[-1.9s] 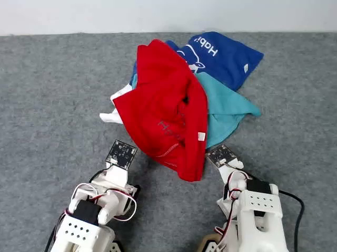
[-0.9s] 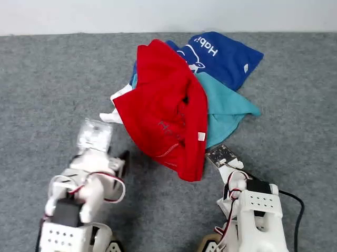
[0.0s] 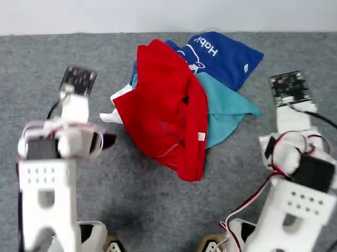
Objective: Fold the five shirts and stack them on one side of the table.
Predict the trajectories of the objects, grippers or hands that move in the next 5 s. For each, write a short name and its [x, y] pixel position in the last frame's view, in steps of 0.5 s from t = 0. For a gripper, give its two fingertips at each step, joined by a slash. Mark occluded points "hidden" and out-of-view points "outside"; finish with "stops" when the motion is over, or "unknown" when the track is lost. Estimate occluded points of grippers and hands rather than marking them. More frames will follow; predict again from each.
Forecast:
red shirt: [167, 110] [167, 110] [165, 111] [139, 96] [59, 81] [9, 102] [23, 128] [34, 142] stops
teal shirt: [200, 107] [200, 107] [199, 106] [183, 105] [112, 112] [41, 139] [28, 147] [29, 144] stops
blue printed shirt: [192, 81] [192, 81] [192, 81] [192, 81] [192, 81] [192, 81] [192, 81] [192, 81] [192, 81] [193, 80] [181, 77]
white shirt: [157, 102] [157, 102] hidden hidden [157, 102] [157, 102] [157, 102] [157, 102] [157, 102] [160, 101] [152, 97]
left gripper: [84, 138]/[116, 139] [135, 114]/[155, 125] [146, 112]/[157, 117] [126, 92]/[132, 94] [45, 77]/[51, 76] [1, 108]/[3, 104] [13, 129]/[25, 121] [58, 117]/[81, 115] [109, 103]/[134, 102] [133, 100]/[147, 98] [117, 86]/[123, 86]
right gripper: [269, 155]/[277, 154] [269, 148]/[277, 147] [263, 156]/[272, 155] [257, 164]/[266, 163] [253, 168]/[261, 168] [253, 168]/[261, 168] [253, 168]/[261, 168] [251, 171]/[259, 171] stops

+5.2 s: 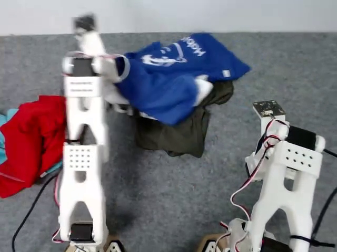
blue printed shirt: [174, 75] [59, 82] [37, 97] [48, 115] stops
white shirt: [146, 94] [34, 82] [8, 100] [14, 129] stops
dark olive printed shirt: [180, 103] [180, 103] [180, 103] [180, 103] [180, 103] [180, 103] [180, 103] [182, 103] [193, 105] [204, 107] [216, 110]
left gripper: [105, 79]/[112, 79] [22, 79]/[28, 76] [3, 91]/[12, 83] [6, 107]/[21, 94] [6, 105]/[26, 94] [109, 117]/[130, 117] [79, 133]/[100, 131] [76, 138]/[97, 138] stops
right gripper: [250, 172]/[258, 172] [250, 172]/[258, 172] [250, 172]/[258, 172] [250, 172]/[258, 172] [248, 177]/[256, 177] [242, 171]/[251, 170] [195, 152]/[209, 143] [188, 145]/[200, 136] [233, 133]/[242, 129] [278, 121]/[284, 121] [309, 111]/[315, 114]

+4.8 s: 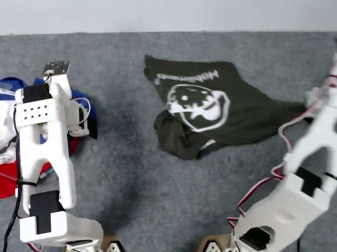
dark olive printed shirt: [212, 108] [224, 115] [230, 119] [231, 120] [231, 119] [234, 119] [243, 120] [242, 128] [241, 133] stops
left gripper: [76, 138]/[97, 138] [76, 138]/[97, 138] [76, 138]/[97, 138] [77, 138]/[97, 139] [77, 139]/[97, 140] [77, 139]/[97, 140] [84, 138]/[105, 140] [119, 131]/[141, 137] [149, 127]/[167, 133] [171, 125]/[179, 129] [172, 121]/[178, 123]
right gripper: [308, 113]/[312, 115] [312, 107]/[322, 113] [221, 123]/[234, 119] [159, 133]/[170, 124] [158, 127]/[165, 123] [174, 119]/[180, 116] [236, 136]/[244, 132] [243, 159]/[250, 156] [250, 172]/[257, 170] [258, 170]/[265, 169] [259, 170]/[266, 169]

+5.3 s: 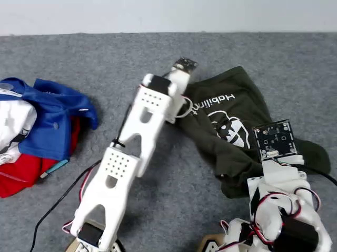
dark olive printed shirt: [242, 133] [236, 131] [220, 135] [204, 150] [204, 132] [207, 66] [204, 70] [201, 74] [197, 83] [181, 118] [164, 137]
left gripper: [171, 118]/[176, 120] [146, 111]/[152, 113] [115, 114]/[123, 114] [85, 106]/[95, 103] [85, 72]/[96, 71] [87, 4]/[96, 4] [93, 22]/[101, 22] [99, 40]/[106, 40] [100, 57]/[106, 58] [89, 107]/[96, 108] [58, 141]/[65, 142]
right gripper: [259, 170]/[266, 169] [276, 157]/[284, 157] [305, 141]/[314, 143] [324, 140]/[334, 143] [325, 96]/[334, 98] [321, 11]/[330, 13] [306, 28]/[314, 30] [291, 45]/[298, 47] [277, 66]/[283, 67] [260, 135]/[267, 133] [249, 172]/[256, 170]

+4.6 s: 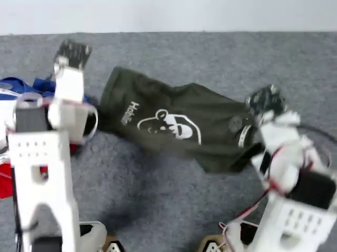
dark olive printed shirt: [178, 125] [161, 140] [164, 145] [169, 148] [172, 143] [174, 125] [180, 97] [187, 68] [181, 94] [176, 121] [167, 137]
left gripper: [87, 119]/[94, 120] [51, 147]/[58, 147] [60, 156]/[67, 157] [74, 142]/[81, 144] [92, 103]/[98, 104] [91, 74]/[98, 74] [75, 41]/[83, 41] [58, 8]/[67, 8] [43, 34]/[53, 33] [29, 60]/[39, 59] [51, 63]/[60, 62]
right gripper: [257, 150]/[264, 148] [246, 177]/[254, 175] [245, 184]/[252, 182] [244, 178]/[251, 176] [242, 151]/[250, 149] [249, 119]/[256, 117] [272, 87]/[280, 85] [295, 55]/[304, 54] [294, 63]/[304, 61] [294, 71]/[303, 69] [286, 73]/[301, 70]

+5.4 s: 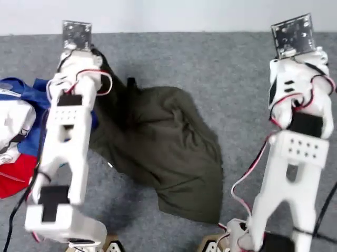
dark olive printed shirt: [157, 144] [158, 145] [158, 145] [157, 145] [157, 145] [159, 143] [160, 140] [158, 129] [155, 133] [160, 163] [166, 178]
left gripper: [88, 52]/[95, 52] [94, 72]/[101, 72] [86, 92]/[93, 91] [79, 97]/[85, 96] [78, 98]/[85, 97] [78, 98]/[85, 98] [78, 99]/[85, 98] [67, 82]/[75, 81] [33, 87]/[41, 87] [0, 120]/[8, 120] [0, 120]/[9, 119]
right gripper: [276, 71]/[298, 67] [221, 94]/[239, 89] [152, 111]/[167, 103] [120, 116]/[131, 108] [122, 116]/[127, 111] [150, 97]/[155, 93] [178, 78]/[184, 75] [199, 54]/[206, 51] [251, 67]/[261, 65] [324, 125]/[331, 126] [335, 147]/[336, 150]

